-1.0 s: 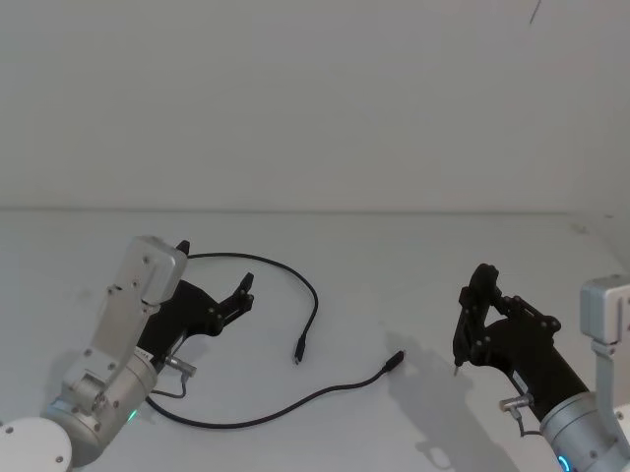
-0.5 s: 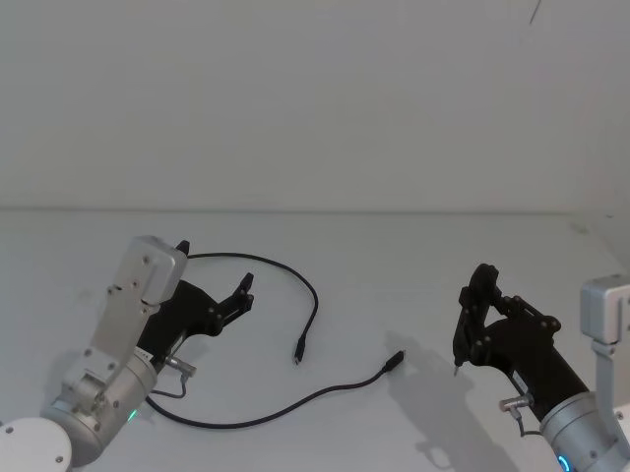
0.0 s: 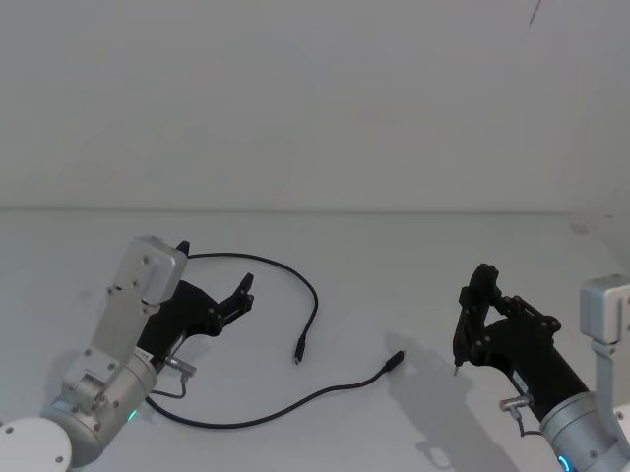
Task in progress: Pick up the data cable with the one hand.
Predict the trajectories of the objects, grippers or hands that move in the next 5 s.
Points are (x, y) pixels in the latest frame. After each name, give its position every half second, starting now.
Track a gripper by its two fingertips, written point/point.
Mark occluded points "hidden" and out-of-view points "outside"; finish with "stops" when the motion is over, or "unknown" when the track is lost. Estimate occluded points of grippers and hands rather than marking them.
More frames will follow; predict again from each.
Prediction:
black data cable: (244, 340) (244, 340) (244, 340) (244, 340) (244, 340) (244, 340) (244, 340) (244, 336) (243, 335) (242, 328) (240, 327)
black screwdriver: (472, 315) (472, 315) (472, 315) (472, 315) (472, 315) (472, 315) (472, 315) (472, 312) (472, 301) (467, 253) (455, 226)
robot's left gripper: (188, 240)/(250, 274) (206, 252)/(264, 291) (237, 293)/(287, 341) (283, 347)/(321, 402) (305, 364)/(340, 416) (307, 364)/(342, 413) (311, 370)/(341, 411) (319, 381)/(333, 399) (321, 389)/(324, 392) (320, 379)/(322, 382) (318, 371)/(320, 375)
robot's right gripper: (467, 293)/(486, 288) (467, 293)/(486, 288) (467, 293)/(485, 288) (467, 293)/(486, 288) (467, 293)/(486, 288) (467, 293)/(486, 288) (467, 293)/(486, 288) (467, 293)/(486, 288) (467, 288)/(486, 283) (464, 233)/(484, 229) (452, 197)/(472, 194)

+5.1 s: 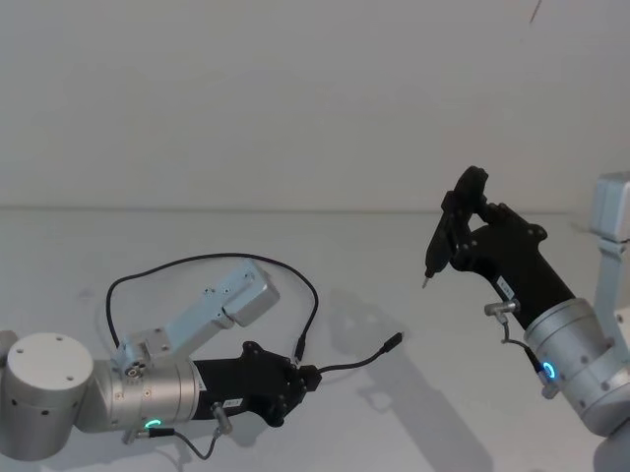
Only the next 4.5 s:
black screwdriver: (452, 222) (440, 235) (429, 250) (422, 262) (422, 266) (423, 267) (423, 269) (420, 271) (416, 272) (413, 271)
robot's right gripper: (450, 198)/(469, 194) (436, 213)/(455, 209) (424, 228)/(442, 223) (417, 241)/(435, 237) (415, 244)/(432, 240) (416, 245)/(434, 240) (417, 247)/(434, 242) (416, 250)/(433, 245) (410, 250)/(427, 245) (407, 250)/(424, 245)

